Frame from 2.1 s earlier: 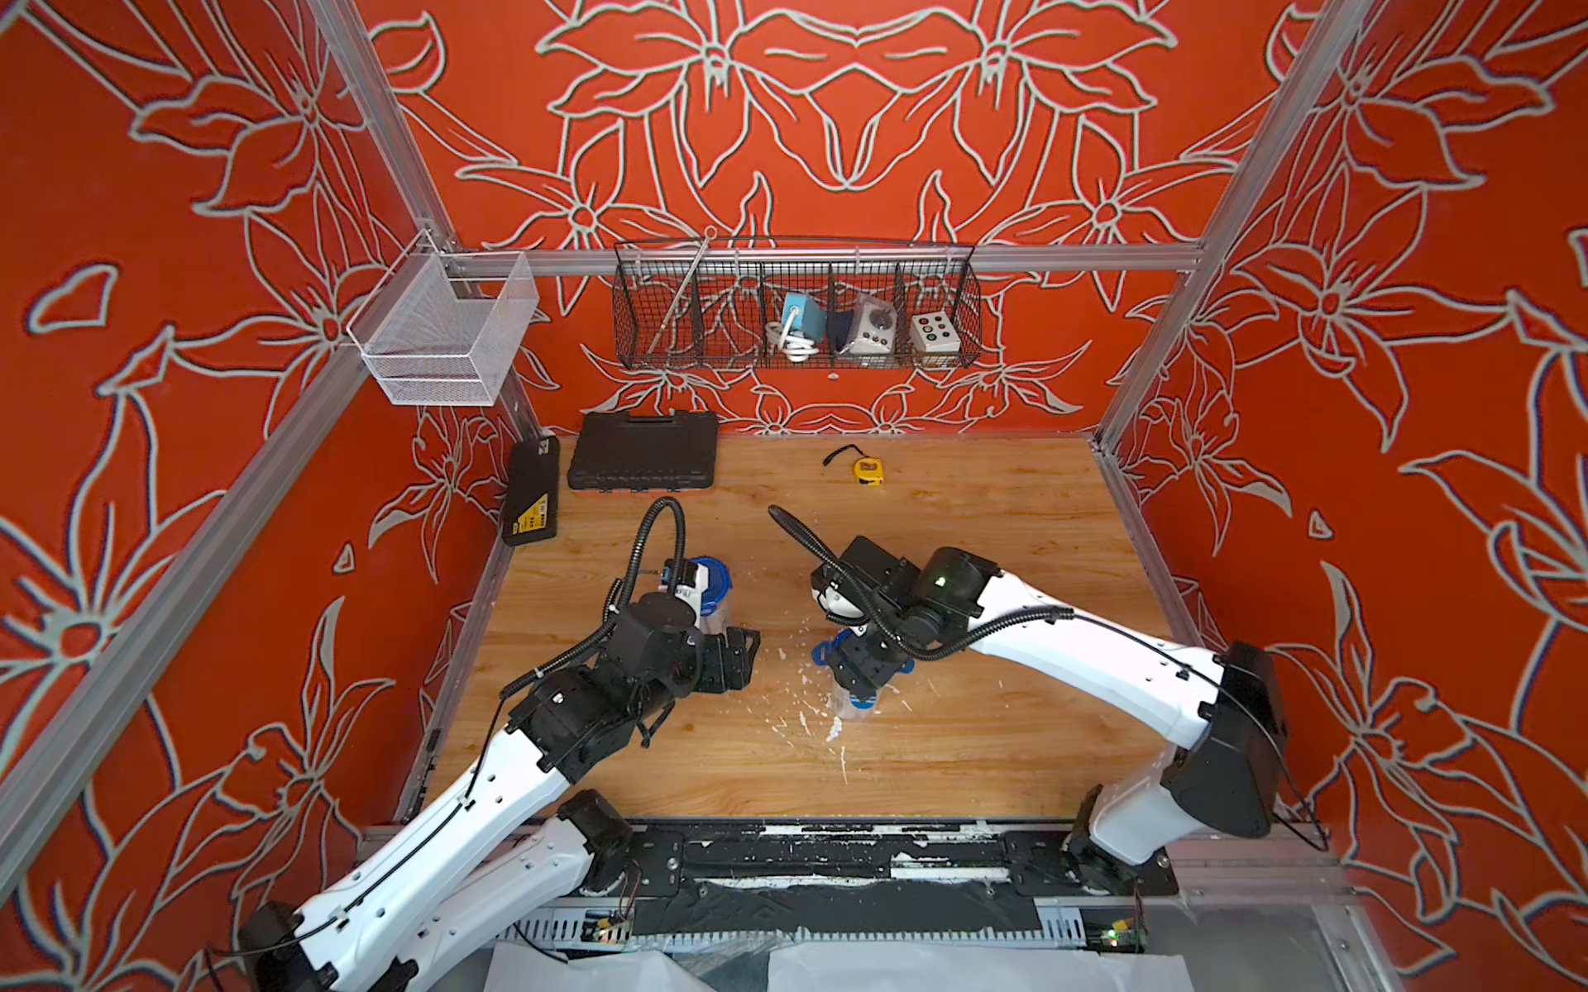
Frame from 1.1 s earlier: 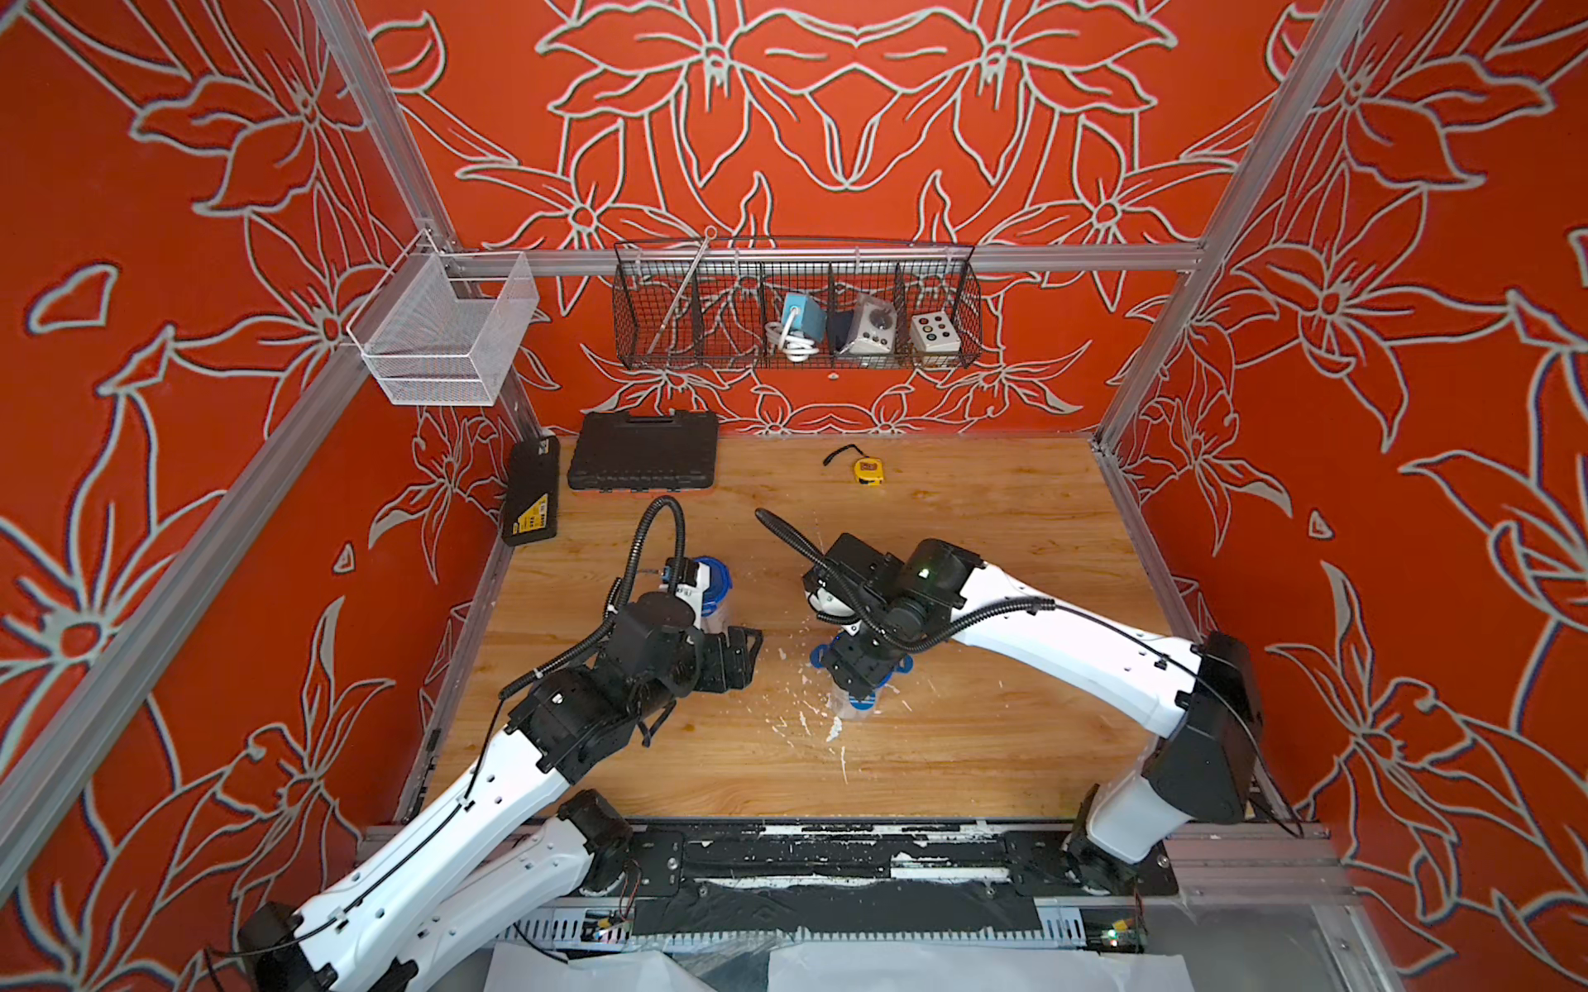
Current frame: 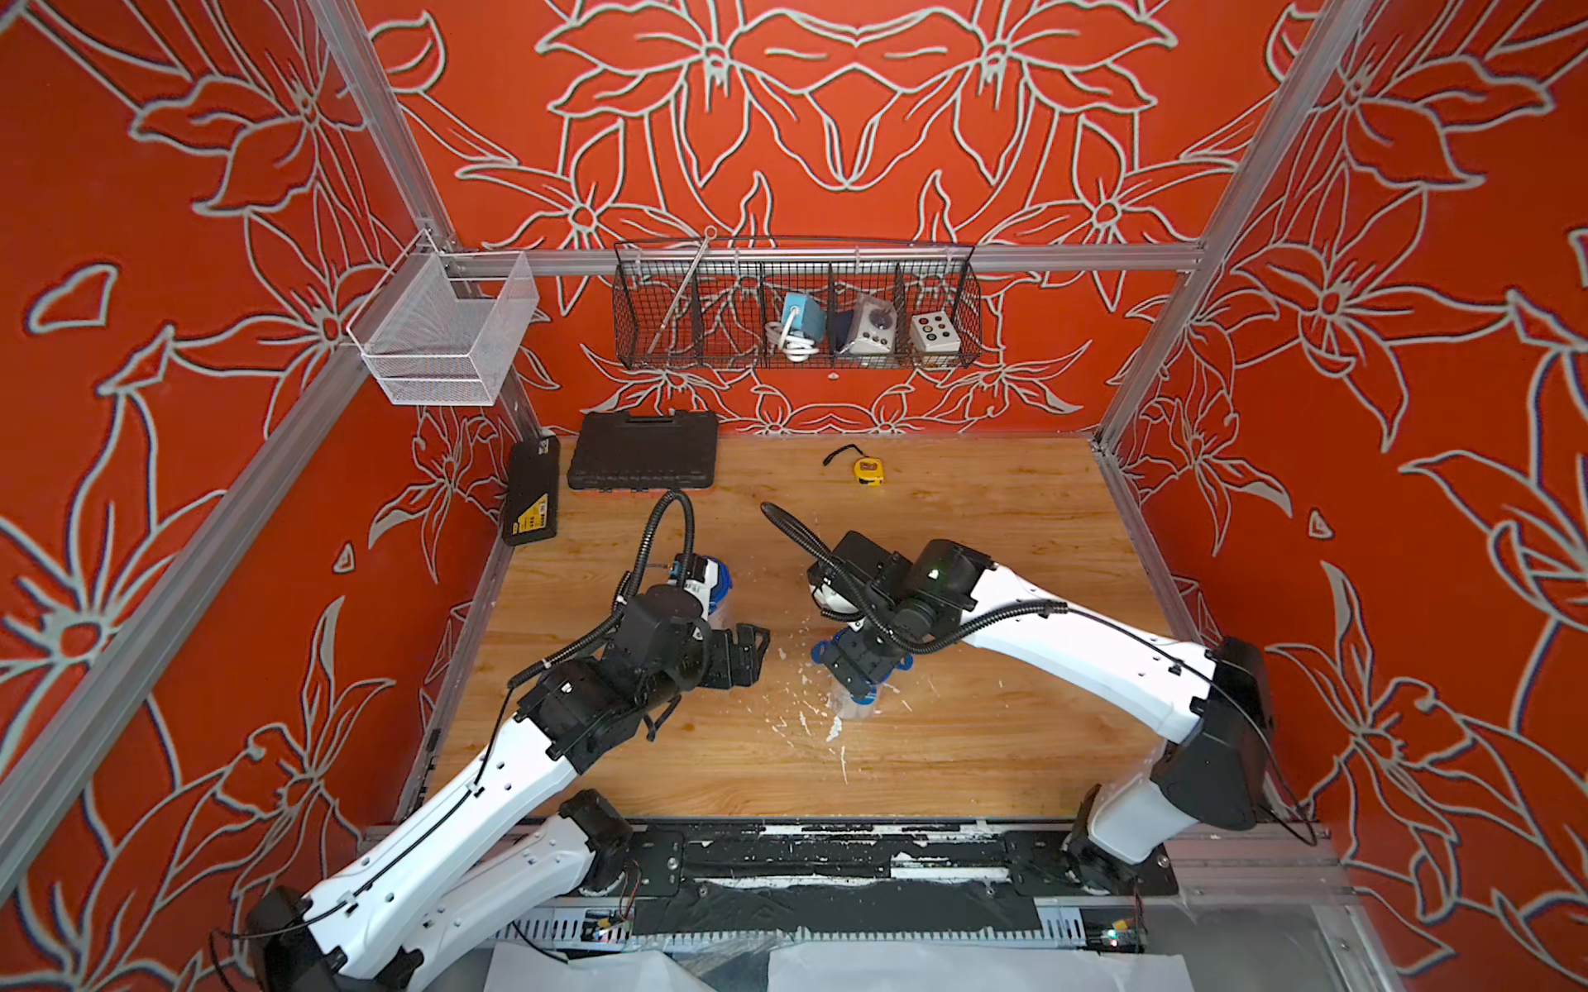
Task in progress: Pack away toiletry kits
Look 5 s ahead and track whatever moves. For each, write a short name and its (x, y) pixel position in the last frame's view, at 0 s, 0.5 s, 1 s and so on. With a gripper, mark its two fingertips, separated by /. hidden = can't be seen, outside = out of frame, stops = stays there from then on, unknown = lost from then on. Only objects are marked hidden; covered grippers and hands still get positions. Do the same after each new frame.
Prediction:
robot's left gripper: (710, 631)/(767, 635) (715, 618)/(770, 625) (767, 645)/(815, 653) (795, 652)/(837, 664) (807, 651)/(844, 663) (813, 647)/(844, 658) (804, 634)/(841, 648) (809, 635)/(843, 649) (799, 629)/(843, 647) (813, 648)/(849, 659) (817, 658)/(849, 667)
robot's right gripper: (840, 676)/(886, 629) (841, 674)/(888, 627) (892, 673)/(945, 651) (890, 660)/(933, 647) (883, 657)/(916, 647) (879, 657)/(907, 648) (881, 656)/(912, 644) (887, 657)/(912, 648) (900, 663)/(927, 653) (888, 653)/(912, 646) (879, 667)/(901, 662)

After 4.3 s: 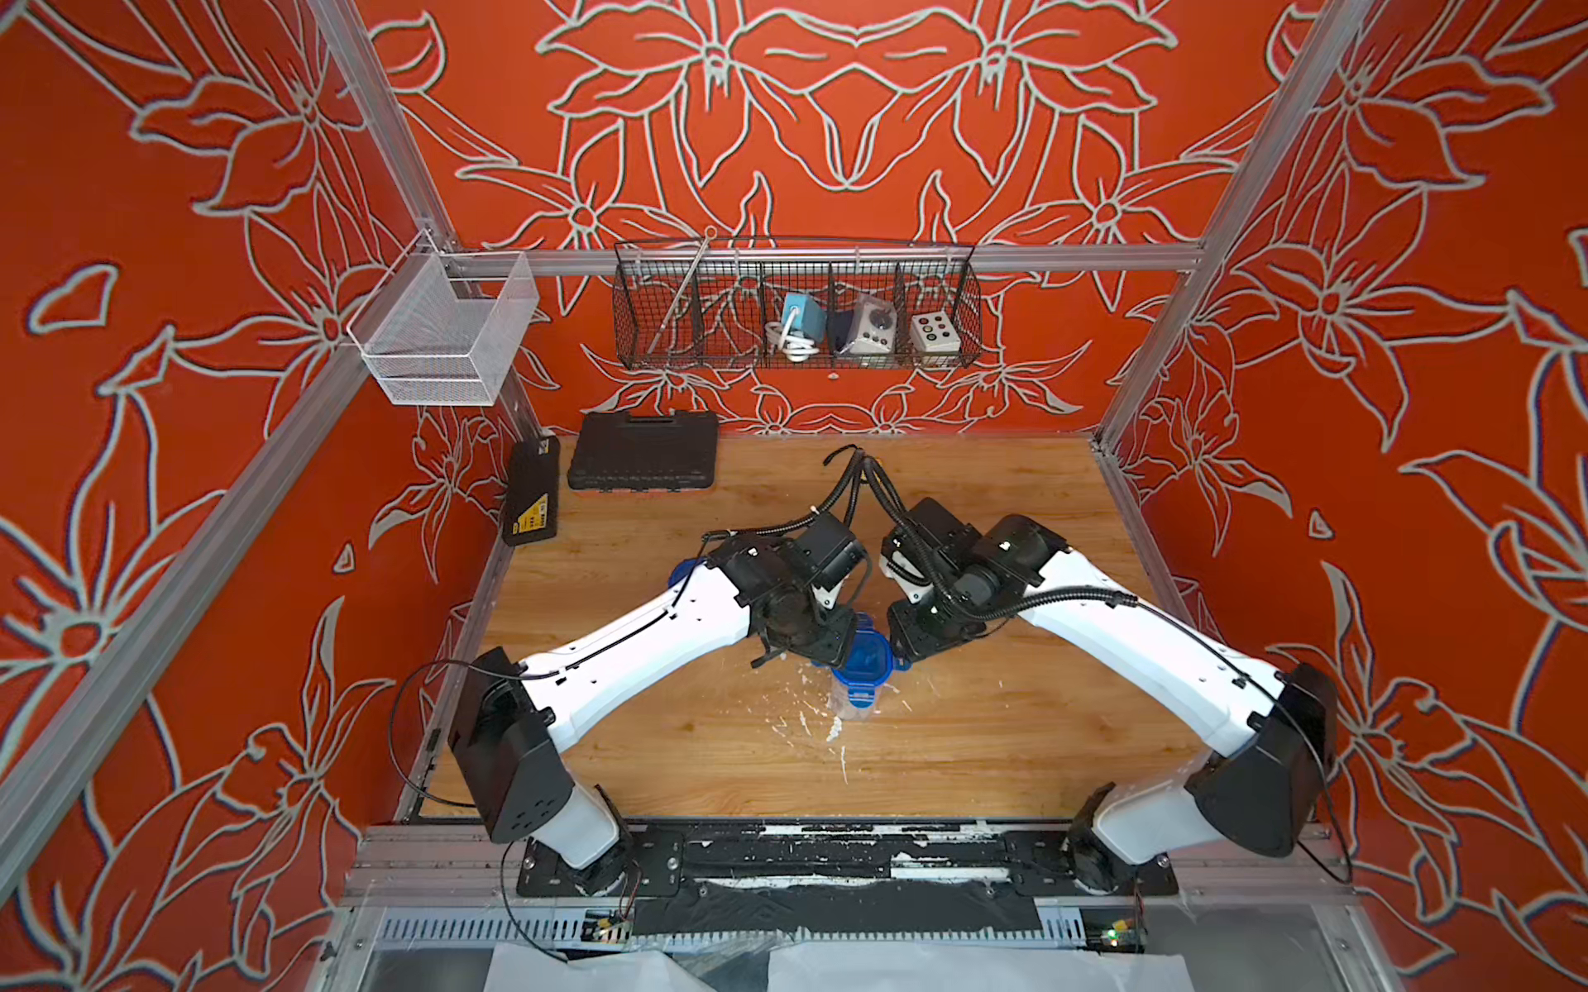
robot's left gripper: (810, 639)/(849, 653) (817, 656)/(850, 666) (822, 660)/(853, 667) (823, 658)/(850, 661) (826, 658)/(853, 660) (826, 661)/(852, 663) (828, 664)/(852, 666) (829, 665)/(853, 667) (831, 666)/(854, 668) (831, 668)/(853, 669) (825, 685)/(859, 684)
robot's right gripper: (893, 651)/(920, 642) (884, 667)/(907, 661) (877, 667)/(898, 662) (871, 672)/(895, 669) (861, 670)/(885, 667) (888, 659)/(919, 654) (908, 692)/(937, 689) (898, 686)/(925, 684) (891, 686)/(916, 685) stops

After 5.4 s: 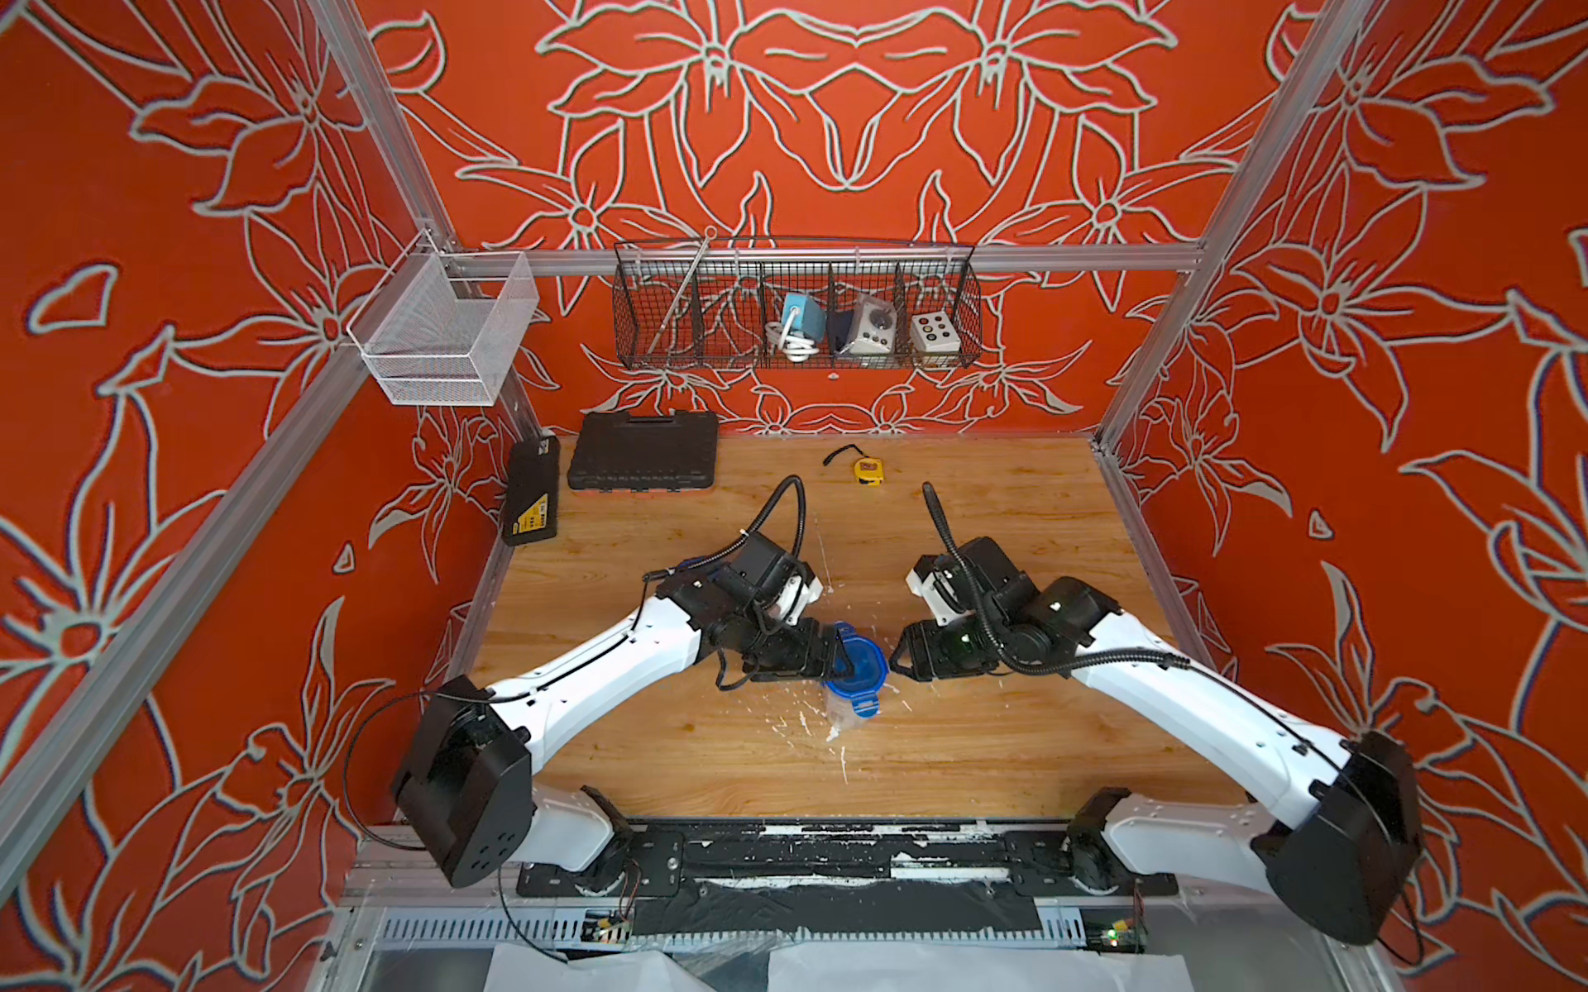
robot's left gripper: (805, 675)/(852, 674) (807, 636)/(843, 638) (817, 627)/(847, 629) (818, 629)/(844, 630) (798, 650)/(824, 650) (784, 656)/(815, 656) (787, 677)/(822, 677) (800, 680)/(833, 680) (805, 692)/(836, 692) (811, 697)/(842, 695) (815, 701)/(845, 697)
robot's right gripper: (892, 664)/(922, 662) (913, 668)/(946, 661) (880, 703)/(910, 693) (875, 701)/(903, 692) (878, 680)/(905, 673) (868, 657)/(895, 649) (897, 677)/(923, 669) (886, 695)/(911, 688) (881, 699)/(906, 693) stops

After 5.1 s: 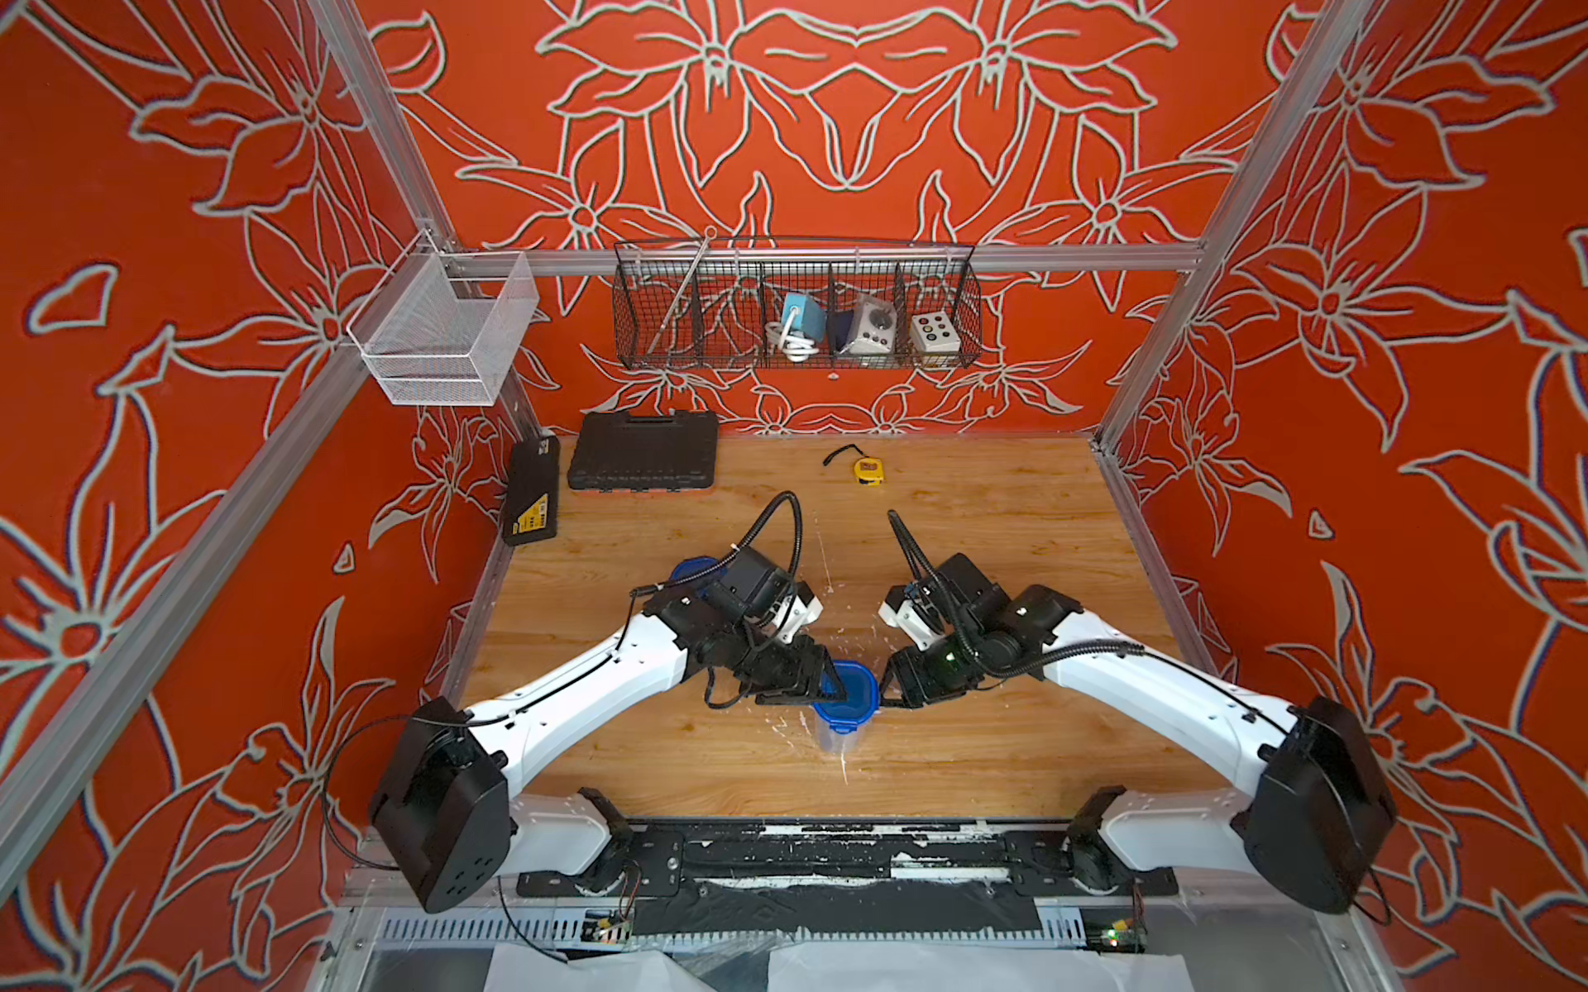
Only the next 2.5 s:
robot's left gripper: (814, 701)/(846, 697) (769, 653)/(825, 650) (597, 594)/(663, 576) (591, 594)/(653, 581) (603, 596)/(663, 585) (611, 593)/(671, 587)
robot's right gripper: (877, 701)/(901, 695) (899, 665)/(954, 648) (1015, 599)/(1086, 596) (1023, 610)/(1088, 608) (1020, 583)/(1083, 585) (1021, 580)/(1083, 582)

